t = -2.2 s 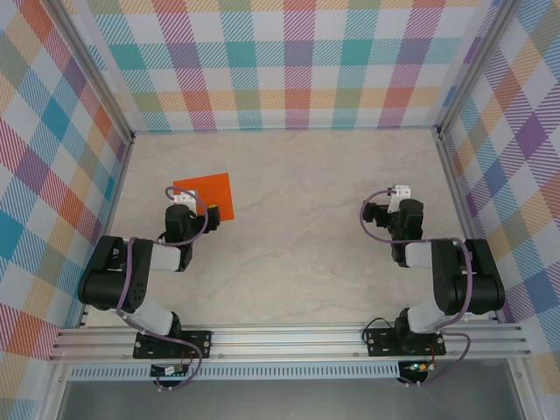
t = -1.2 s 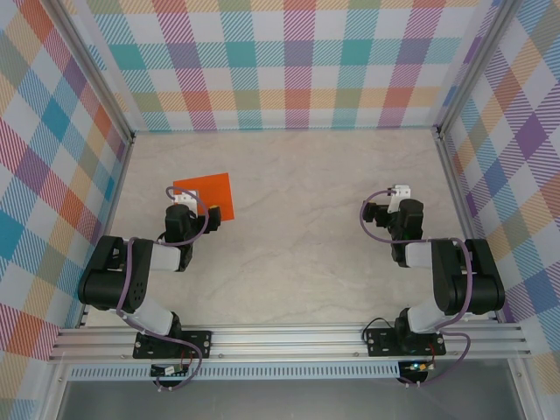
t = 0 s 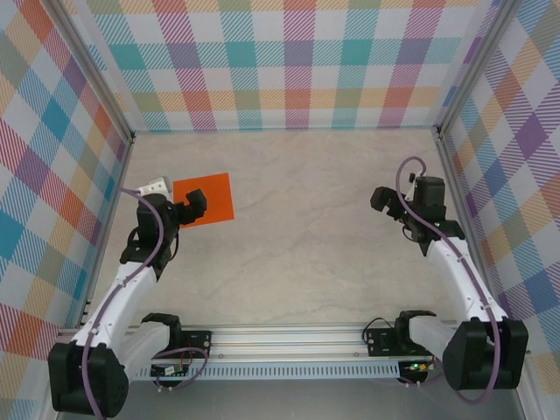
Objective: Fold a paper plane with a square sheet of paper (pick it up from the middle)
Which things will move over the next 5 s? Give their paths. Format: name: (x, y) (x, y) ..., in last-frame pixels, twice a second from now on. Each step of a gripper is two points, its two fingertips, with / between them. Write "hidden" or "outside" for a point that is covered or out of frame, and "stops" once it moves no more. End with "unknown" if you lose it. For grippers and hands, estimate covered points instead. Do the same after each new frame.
orange square paper sheet: (203, 200) (203, 200) (203, 200) (204, 200) (239, 213) (268, 226) (277, 230) (277, 230) (284, 236) (293, 241) (297, 243)
robot's left gripper: (167, 202)/(196, 192) (180, 222)/(205, 208) (194, 214)/(219, 199) (204, 208)/(228, 194) (230, 217)/(253, 202) (276, 241)/(302, 229) (236, 236)/(264, 222) (219, 249)/(247, 235) (214, 250)/(242, 238) (211, 246)/(239, 236) (208, 247)/(236, 237)
robot's right gripper: (378, 195)/(406, 206) (357, 217)/(378, 230) (347, 223)/(365, 237) (337, 222)/(354, 236) (336, 225)/(354, 240) (332, 233)/(348, 245) (305, 225)/(320, 231) (280, 229)/(295, 234) (284, 243)/(298, 246) (303, 254)/(319, 256) (285, 249)/(299, 250)

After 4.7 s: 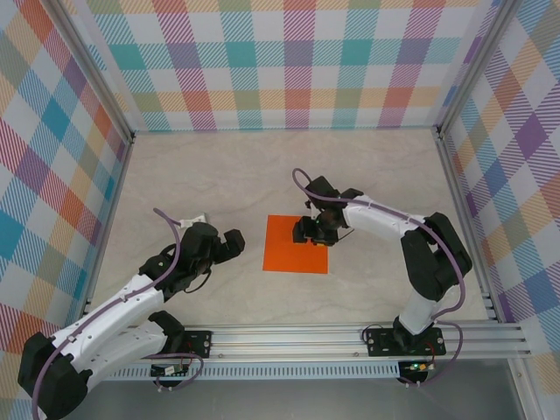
robot's left gripper: (209, 248)/(237, 237) (208, 248)/(236, 238) (210, 250)/(239, 241) (213, 255)/(241, 246) (215, 255)/(243, 246) (220, 255)/(247, 247) stops
robot's right gripper: (297, 242)/(313, 244) (285, 259)/(298, 260) (298, 264)/(310, 262) (288, 238)/(311, 239) (282, 239)/(309, 239) (282, 240)/(312, 239) (284, 242)/(310, 242) (283, 242)/(312, 241) (285, 245)/(314, 245) (287, 246)/(312, 246) (291, 245)/(302, 245)

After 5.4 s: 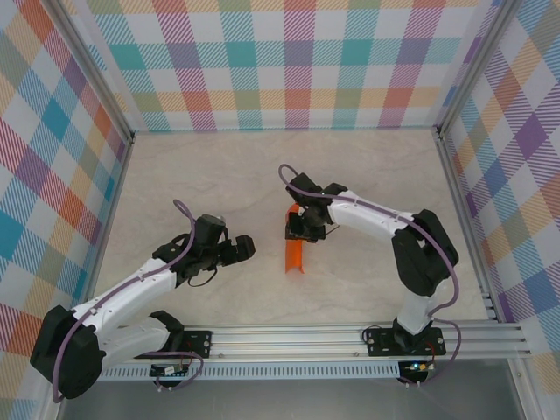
orange square paper sheet: (295, 240) (294, 245) (296, 250) (298, 251) (302, 253) stops
robot's left gripper: (221, 255)/(249, 247) (223, 255)/(250, 247) (227, 257)/(254, 249) (232, 256)/(258, 247) (236, 255)/(262, 246) (244, 254)/(269, 246) (246, 255)/(271, 246) stops
robot's right gripper: (291, 238)/(300, 239) (289, 238)/(297, 242) (295, 249)/(305, 254) (298, 248)/(312, 255) (306, 249)/(322, 256) (310, 253)/(328, 260) stops

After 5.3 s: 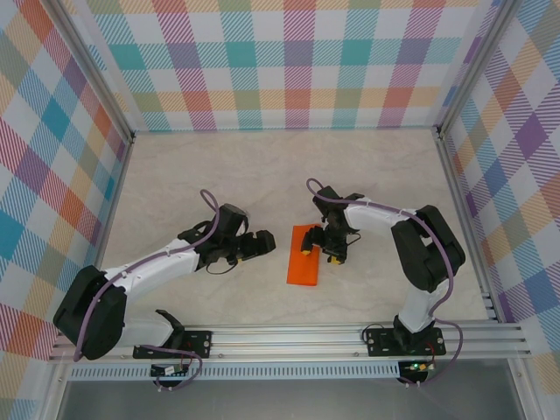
robot's left gripper: (250, 253)/(272, 246) (251, 252)/(273, 245) (261, 249)/(273, 245) (289, 243)/(289, 243) (297, 250)/(297, 250) stops
robot's right gripper: (308, 254)/(329, 261) (307, 254)/(329, 261) (308, 255)/(329, 262) (308, 256)/(330, 263) (308, 256)/(330, 263) (307, 252)/(329, 258) (314, 246)/(314, 246) (310, 253)/(310, 253) (312, 260)/(313, 260) (312, 256)/(312, 256) (314, 269)/(314, 269)

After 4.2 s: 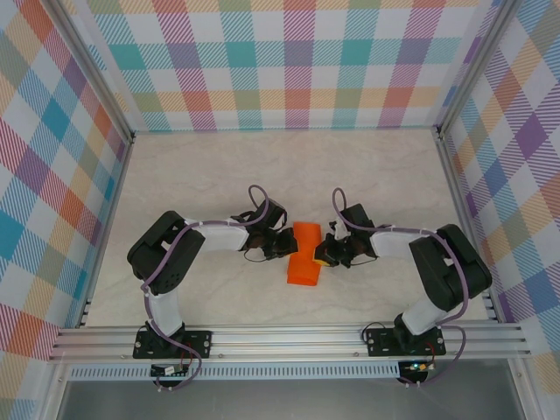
robot's right gripper: (313, 259)/(313, 259) (314, 269)/(314, 269) (311, 269)/(311, 269) (313, 277)/(313, 277) (313, 282)/(313, 282) (312, 284)/(312, 284) (315, 281)/(315, 281) (315, 254)/(315, 254) (317, 256)/(317, 256) (316, 248)/(316, 248) (315, 238)/(315, 238)

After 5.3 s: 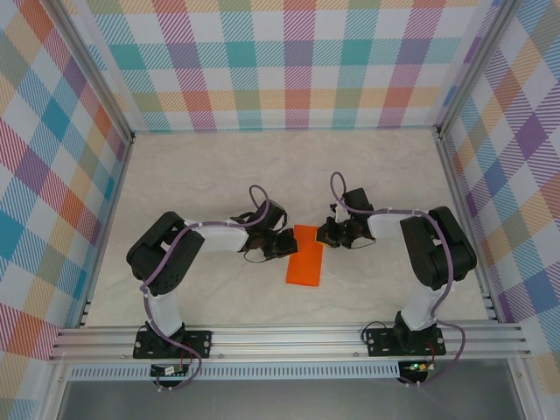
robot's right gripper: (315, 240)/(315, 240) (316, 229)/(316, 229) (318, 228)/(318, 228) (318, 227)/(318, 227) (317, 220)/(317, 220) (318, 231)/(318, 231) (315, 241)/(315, 241) (316, 245)/(316, 245) (314, 264)/(314, 264) (309, 263)/(309, 264) (311, 277)/(312, 277)

